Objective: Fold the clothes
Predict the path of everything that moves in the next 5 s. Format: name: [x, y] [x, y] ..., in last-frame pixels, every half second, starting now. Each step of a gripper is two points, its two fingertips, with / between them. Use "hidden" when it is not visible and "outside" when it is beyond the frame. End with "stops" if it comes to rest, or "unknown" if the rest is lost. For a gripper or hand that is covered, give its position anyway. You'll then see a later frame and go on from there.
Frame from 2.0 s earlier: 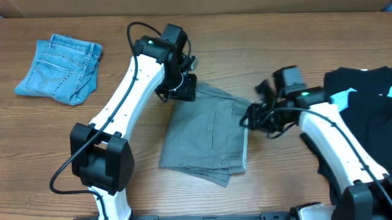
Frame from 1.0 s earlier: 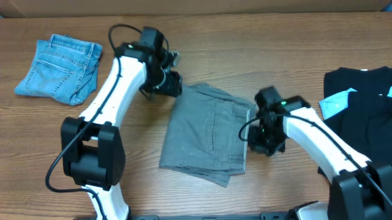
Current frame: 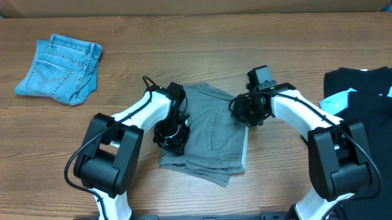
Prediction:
folded grey shorts: [207, 133] [209, 127] [207, 117] [198, 115] [198, 115] [198, 115] [198, 115] [201, 113] [200, 109] [184, 90] [120, 59]
robot's left gripper: [177, 152]/[182, 153] [177, 150]/[179, 150] [163, 109]/[171, 110] [165, 107]/[176, 104] [163, 138]/[173, 135] [151, 140]/[177, 131] [158, 153]/[179, 137] [176, 141]/[187, 128] [184, 138]/[184, 138] [169, 116]/[170, 115] [107, 60]/[107, 59]
robot's right gripper: [233, 114]/[239, 117] [241, 116]/[246, 117] [243, 105]/[249, 106] [227, 119]/[233, 120] [224, 133]/[230, 133] [224, 133]/[230, 133] [224, 133]/[230, 133] [224, 133]/[230, 133] [226, 135]/[230, 135] [225, 116]/[229, 116] [224, 107]/[228, 107]

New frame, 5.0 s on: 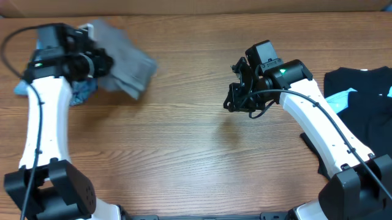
folded grey shorts: [120, 59] [92, 51] [69, 35] [68, 51] [67, 66] [67, 72] stops
robot's left gripper: [107, 60]/[107, 59] [76, 40]/[76, 40] [51, 25]/[52, 25] [52, 70]/[65, 63] [11, 74]/[27, 62] [67, 88]/[68, 88] [46, 67]/[74, 57] [95, 94]/[138, 101] [99, 93]/[143, 95] [104, 90]/[146, 93] [104, 90]/[146, 93]
robot's right gripper: [224, 107]/[228, 107] [224, 110]/[228, 111] [225, 112]/[229, 113] [226, 114]/[230, 115] [226, 114]/[230, 115] [225, 112]/[229, 113] [235, 73]/[237, 73] [265, 73]/[304, 68] [282, 102]/[322, 96] [286, 112]/[327, 109] [292, 83]/[331, 85]

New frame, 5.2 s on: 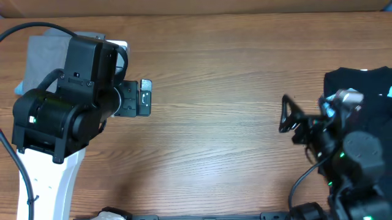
robot's left gripper: [104, 90]/[146, 93] [104, 90]/[146, 93] [104, 90]/[146, 93] [104, 90]/[146, 93] [104, 90]/[146, 93] [104, 76]/[147, 78] [104, 82]/[144, 84] [109, 117]/[145, 120] [115, 126]/[148, 129] [117, 129]/[149, 131] [117, 129]/[149, 131]
robot's right gripper: [282, 100]/[316, 101] [284, 125]/[315, 120] [271, 126]/[299, 119] [268, 128]/[295, 123] stops

